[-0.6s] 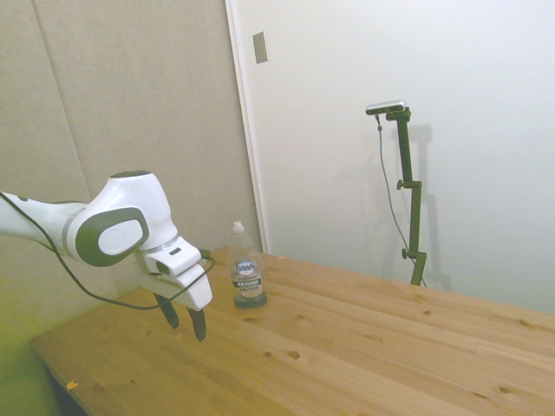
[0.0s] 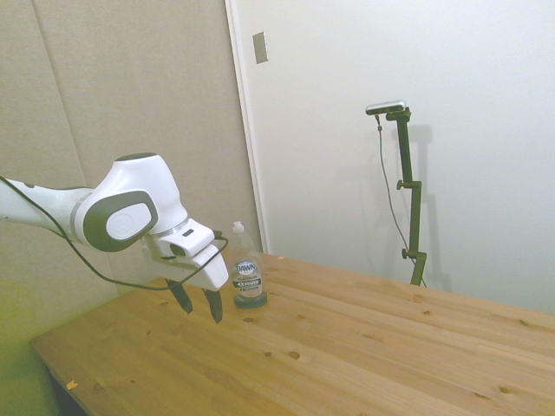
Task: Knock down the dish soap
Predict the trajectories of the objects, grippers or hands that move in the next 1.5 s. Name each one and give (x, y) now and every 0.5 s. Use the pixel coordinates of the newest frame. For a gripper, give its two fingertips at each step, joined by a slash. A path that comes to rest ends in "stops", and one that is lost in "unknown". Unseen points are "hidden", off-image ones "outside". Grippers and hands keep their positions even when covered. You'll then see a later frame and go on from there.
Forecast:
gripper: (217, 318)/(190, 310) (235, 289)/(217, 286) (246, 273)/(238, 273) (247, 262)/(247, 262)

